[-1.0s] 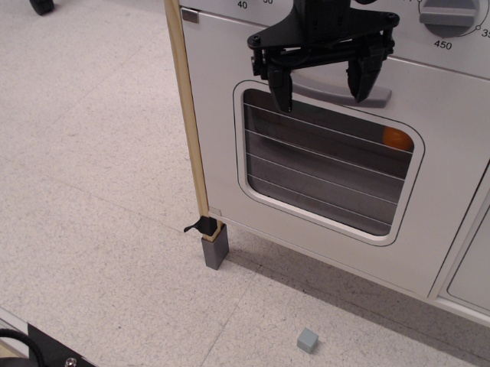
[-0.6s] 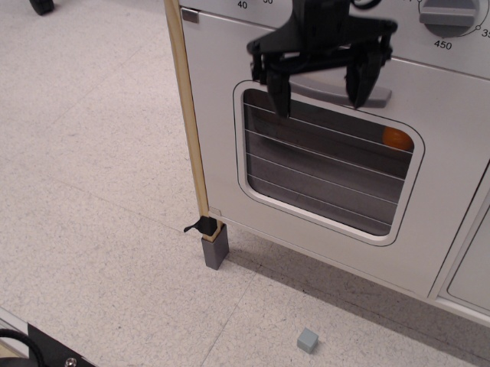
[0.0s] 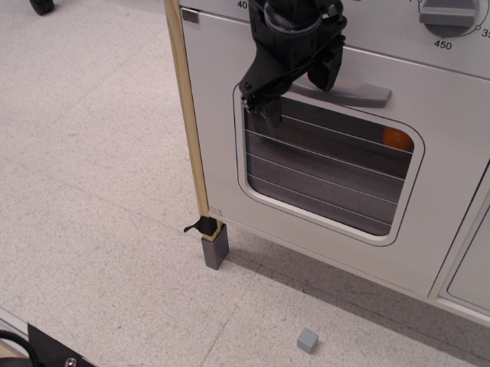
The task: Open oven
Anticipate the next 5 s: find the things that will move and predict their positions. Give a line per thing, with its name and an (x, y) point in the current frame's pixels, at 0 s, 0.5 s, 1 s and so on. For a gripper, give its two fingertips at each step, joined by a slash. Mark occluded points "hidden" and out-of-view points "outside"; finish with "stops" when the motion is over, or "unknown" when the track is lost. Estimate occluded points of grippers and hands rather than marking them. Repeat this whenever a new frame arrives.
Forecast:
white oven door with window: (328, 155) (327, 156) (327, 157) (317, 177) (299, 194) (300, 193) (302, 193) (298, 194) (280, 203) (222, 220) (159, 224)
black robot gripper: (275, 131)/(325, 91) (276, 132)/(320, 88) (278, 133)/(314, 86) (252, 148)/(295, 103) (217, 161)/(268, 119) (221, 145)/(273, 106) (282, 106)/(332, 64) (317, 188)/(380, 145) (284, 213)/(357, 168) (163, 206)/(243, 189) (65, 206)/(139, 206)

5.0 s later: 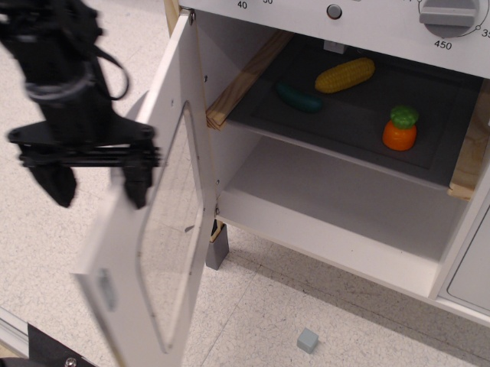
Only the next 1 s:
white oven door with window: (159, 224) (143, 222) (143, 222)
black robot gripper: (65, 206)/(139, 206) (44, 174)/(116, 180) (113, 155)/(191, 158)

